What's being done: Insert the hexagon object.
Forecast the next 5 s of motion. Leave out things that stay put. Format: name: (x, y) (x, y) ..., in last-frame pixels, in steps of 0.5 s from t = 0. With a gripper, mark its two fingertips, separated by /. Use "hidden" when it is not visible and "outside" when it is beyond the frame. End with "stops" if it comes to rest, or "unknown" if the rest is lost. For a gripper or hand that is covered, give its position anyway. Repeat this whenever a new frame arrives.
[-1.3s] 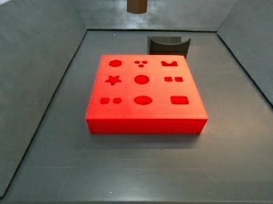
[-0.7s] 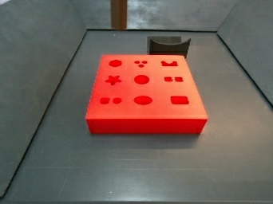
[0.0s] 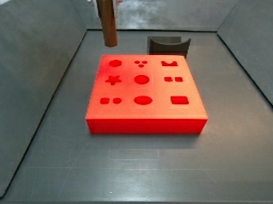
brown hexagonal peg: (108, 21) (110, 29) (112, 37) (113, 43) (114, 45) (111, 47) (108, 50) (107, 56) (109, 62) (110, 65) (110, 66)
red block with shaped holes: (145, 92) (145, 92) (145, 92) (145, 92) (145, 92) (143, 92) (143, 92) (143, 94) (146, 97) stops
robot gripper: (98, 17)/(116, 17) (101, 25)/(119, 25) (103, 34)/(120, 34) (105, 39)/(121, 39) (105, 41)/(122, 41) (102, 43)/(118, 43) (99, 47)/(116, 47) (98, 54)/(115, 54) (100, 59)/(117, 60) (101, 62)/(118, 63) (102, 64)/(118, 64)

